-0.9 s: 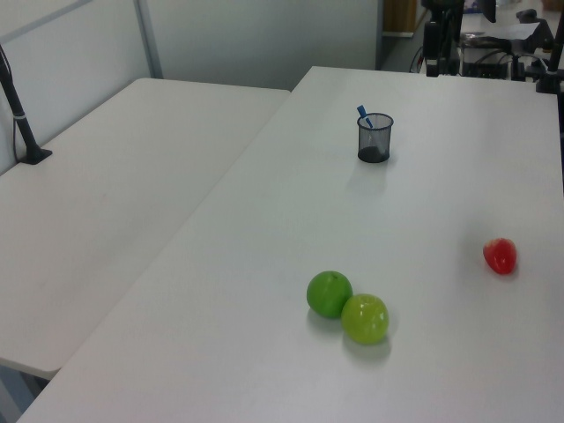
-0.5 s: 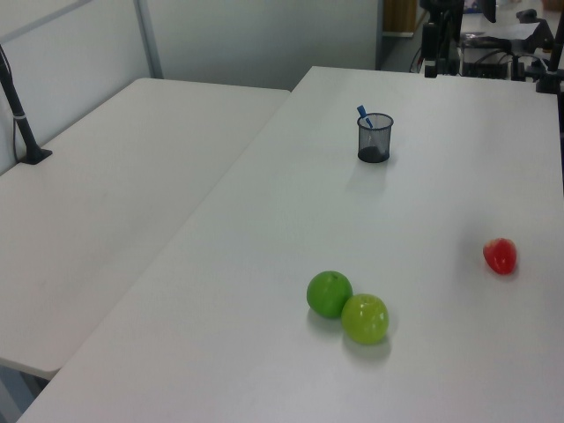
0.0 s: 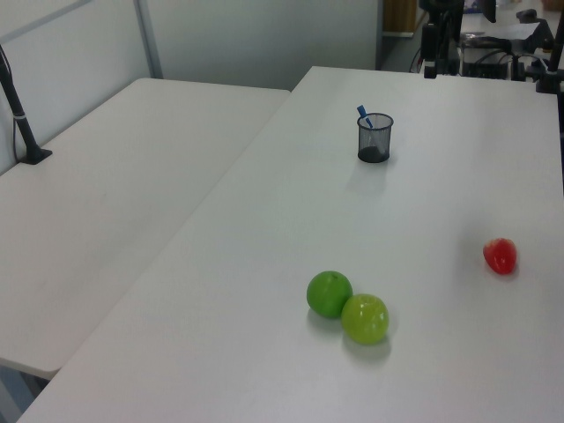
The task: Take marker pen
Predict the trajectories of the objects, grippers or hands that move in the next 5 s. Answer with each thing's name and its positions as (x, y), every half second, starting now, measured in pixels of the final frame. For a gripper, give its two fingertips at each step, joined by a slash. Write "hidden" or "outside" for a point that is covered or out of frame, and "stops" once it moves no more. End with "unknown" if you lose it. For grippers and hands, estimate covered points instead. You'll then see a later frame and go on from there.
blue and white marker pen: (373, 131) (373, 131) (373, 131) (373, 131) (373, 131) (373, 131) (373, 131) (373, 131) (376, 130) (376, 127) (373, 117)
gripper: (441, 58)/(430, 77) (440, 57)/(432, 75) (432, 51)/(422, 68) (410, 57)/(396, 72) (386, 73)/(373, 88) (377, 82)/(362, 98) (374, 93)/(359, 108) (369, 103)/(358, 113) (365, 109)/(361, 113) (364, 109)/(361, 112) (362, 102)/(359, 105)

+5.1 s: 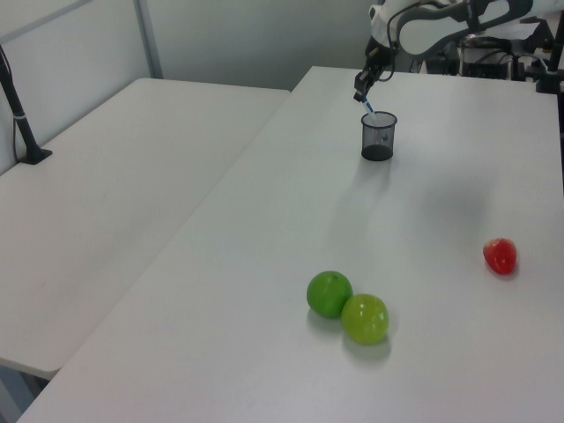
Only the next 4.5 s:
blue and white marker pen: (373, 115) (371, 83) (367, 70) (371, 109) (379, 153) (383, 187) (383, 208) (380, 221) (380, 226) (380, 226)
gripper: (361, 96)/(358, 99) (361, 60)/(357, 62) (358, 43)/(354, 45) (356, 86)/(353, 89) (362, 136)/(359, 139) (359, 176)/(357, 180) (360, 195)/(358, 199) (362, 192)/(356, 205) (361, 177)/(352, 198) (384, 113)/(375, 134)

